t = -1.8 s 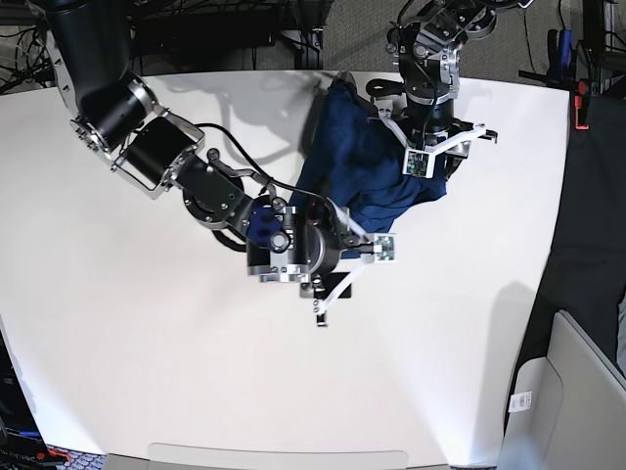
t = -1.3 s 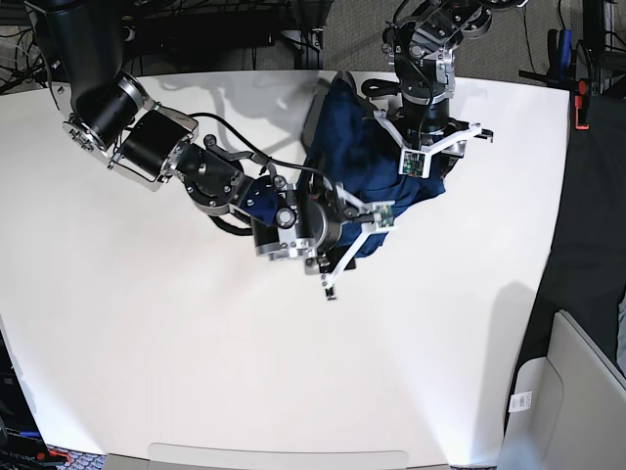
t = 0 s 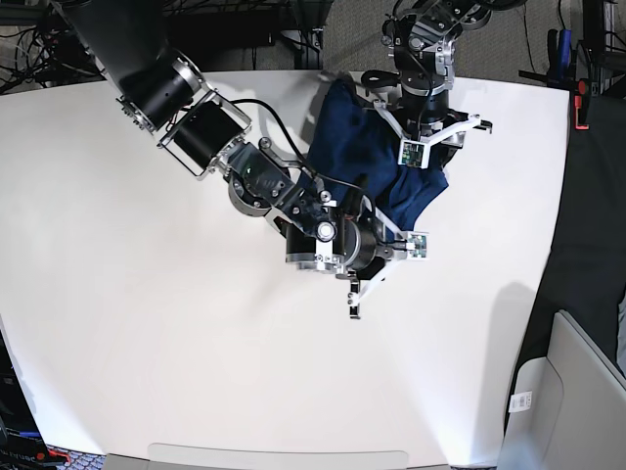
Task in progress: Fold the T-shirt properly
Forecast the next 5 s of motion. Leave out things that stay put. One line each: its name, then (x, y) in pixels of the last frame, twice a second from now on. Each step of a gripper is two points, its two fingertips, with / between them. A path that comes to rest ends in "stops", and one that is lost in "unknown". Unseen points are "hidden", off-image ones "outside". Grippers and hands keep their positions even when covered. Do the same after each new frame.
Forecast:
dark blue T-shirt: (360, 173) (360, 174) (361, 173) (363, 173) (366, 173) (375, 172) (377, 176) (377, 176) (383, 178) (365, 186) (357, 187)
robot's left gripper: (440, 165)/(416, 161) (440, 165)/(416, 161) (444, 167)/(414, 162) (452, 180)/(422, 174) (452, 179)/(419, 174) (412, 154)/(380, 144) (417, 149)/(386, 140) (455, 151)/(424, 147) (453, 175)/(425, 170) (436, 220)/(408, 213) (489, 204)/(460, 202)
robot's right gripper: (375, 251)/(375, 257) (441, 228)/(441, 234) (393, 237)/(390, 254) (356, 237)/(352, 254) (349, 229)/(345, 245) (403, 223)/(399, 238) (342, 260)/(335, 275) (329, 242)/(323, 257) (309, 199)/(302, 214) (292, 160)/(285, 174) (268, 190)/(258, 205)

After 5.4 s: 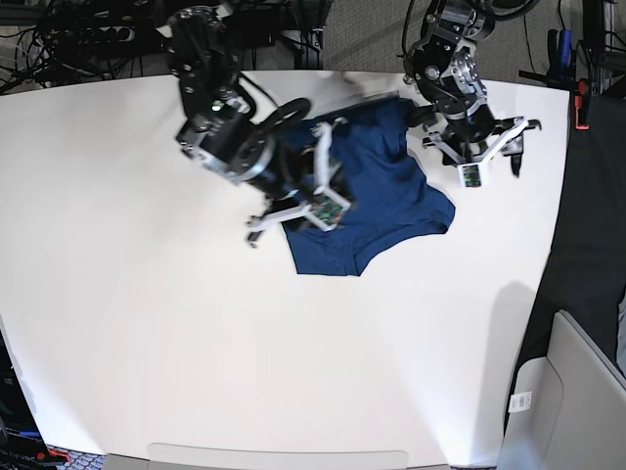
dark blue T-shirt: (358, 189) (358, 190) (322, 212) (264, 227) (213, 232) (208, 231) stops
robot's left gripper: (518, 173)/(489, 178) (559, 164)/(533, 174) (559, 165)/(533, 175) (560, 165)/(533, 175) (559, 166)/(533, 176) (560, 167)/(533, 180) (539, 114)/(526, 118) (520, 75)/(507, 79) (514, 65)/(501, 68) (488, 8)/(477, 11) outside
robot's right gripper: (347, 202)/(335, 217) (376, 162)/(368, 176) (373, 188)/(367, 195) (289, 219)/(282, 225) (235, 229)/(229, 236) (276, 200)/(269, 208) (257, 120)/(249, 127) (245, 85)/(240, 90) (217, 28)/(212, 32) outside outside

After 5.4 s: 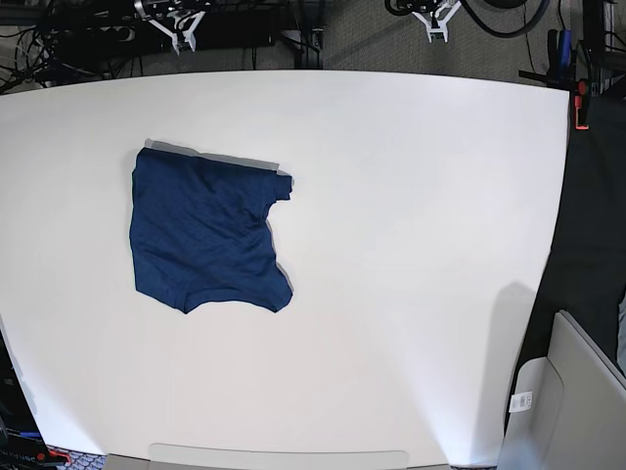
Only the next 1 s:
robot's right gripper: (199, 5)/(194, 6) (242, 12)/(237, 12) (259, 0)/(256, 0)

